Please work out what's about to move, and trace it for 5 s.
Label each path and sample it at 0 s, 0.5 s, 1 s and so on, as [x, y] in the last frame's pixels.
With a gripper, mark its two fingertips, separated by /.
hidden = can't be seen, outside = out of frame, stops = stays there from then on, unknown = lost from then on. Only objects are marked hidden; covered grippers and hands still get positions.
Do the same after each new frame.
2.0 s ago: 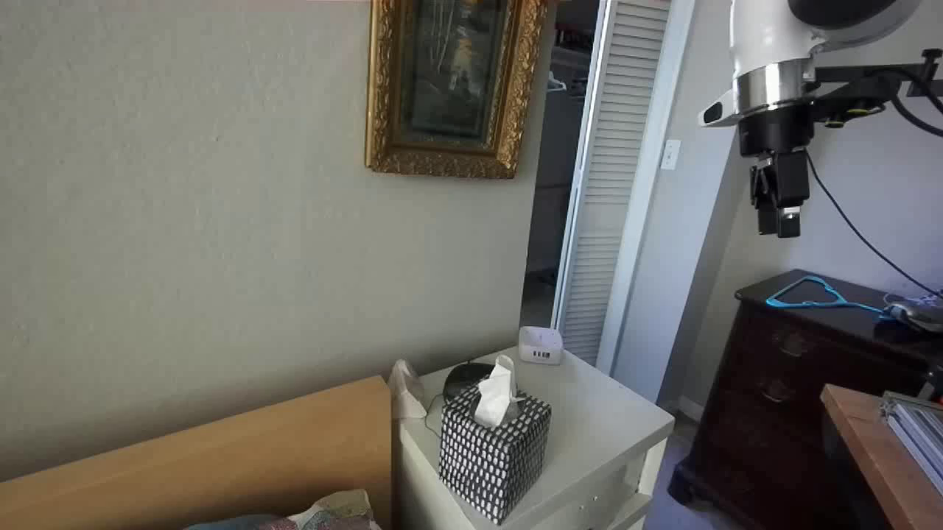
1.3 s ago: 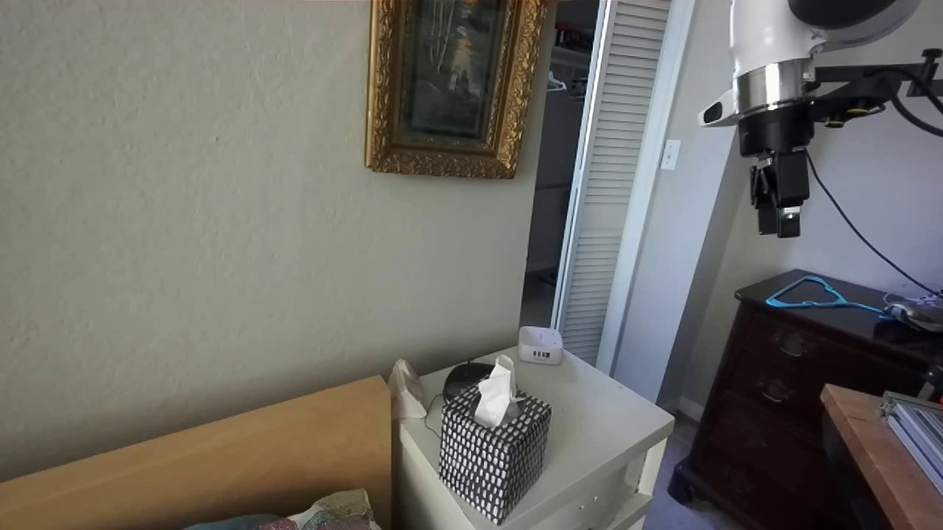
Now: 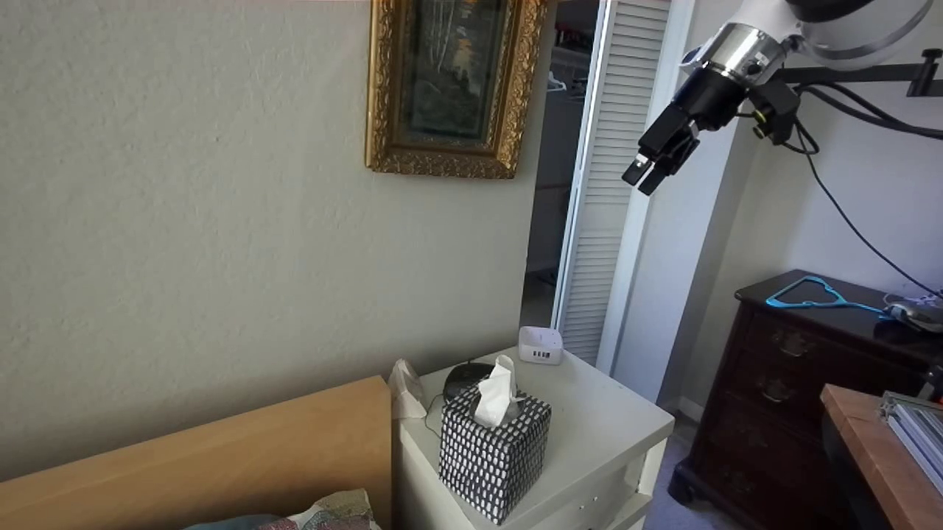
gripper: [643, 193]/[629, 184] [610, 160]/[587, 149] [567, 145]/[539, 134] [556, 152]/[526, 146] [542, 141]/[511, 133] [542, 139]/[511, 130] [544, 145]/[513, 137] [543, 146]/[511, 137] [536, 135]/[504, 125] [531, 131]/[499, 121] [526, 130]/[502, 123]

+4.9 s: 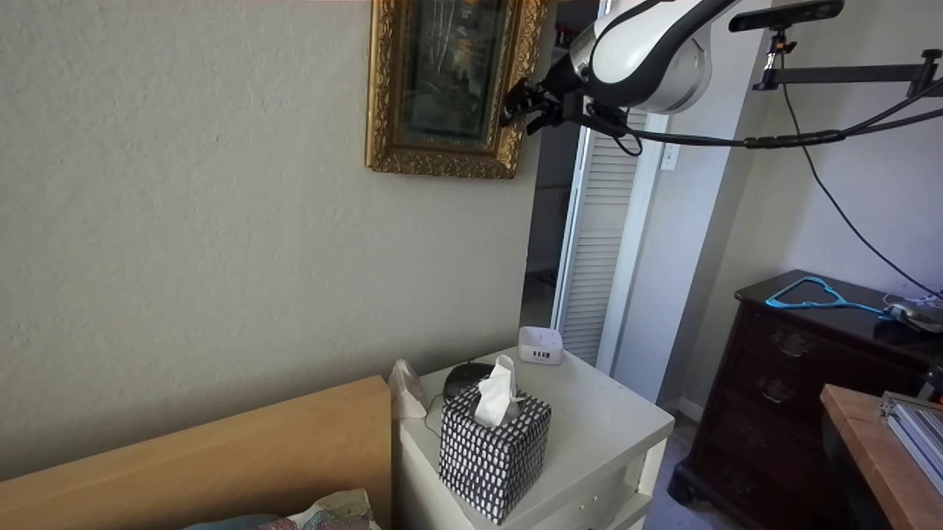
gripper: [526, 130]/[501, 122] [525, 131]/[503, 123] [522, 131]/[505, 125] [521, 130]/[506, 125] [523, 129]/[508, 124] [524, 129]/[509, 123] [541, 134]/[511, 122] [551, 130]/[518, 115] [589, 133]/[558, 123] [616, 92]/[585, 82] [624, 82]/[593, 71]

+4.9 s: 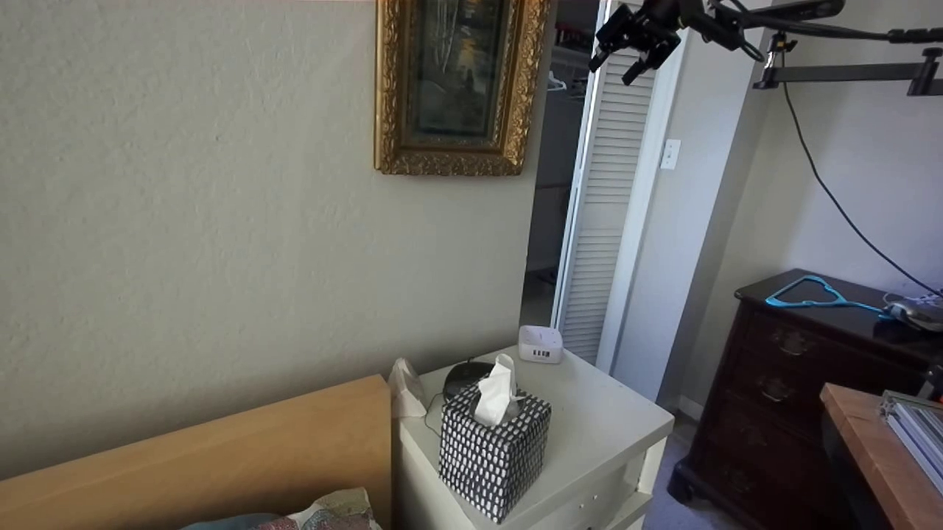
gripper: [623, 82]/[592, 71] [648, 66]/[617, 53] [682, 29]/[659, 9] outside outside outside outside outside outside outside outside

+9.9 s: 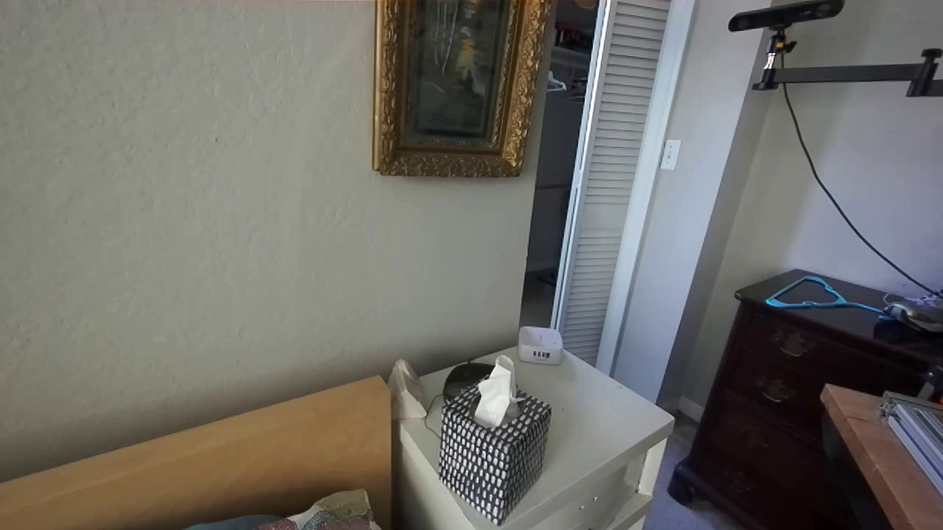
tan straw hat: [586, 1] [619, 16] [640, 58] [629, 164] [608, 246] [577, 293] [563, 321] [566, 339] [574, 352] [575, 362] [572, 377]
gripper: outside outside outside [628, 115]/[628, 115] [597, 200]/[596, 201] [565, 251]/[564, 252] [546, 281]/[544, 283] [556, 301]/[554, 302] [557, 311]/[556, 313] [554, 320]/[553, 321] [552, 331]/[549, 336]

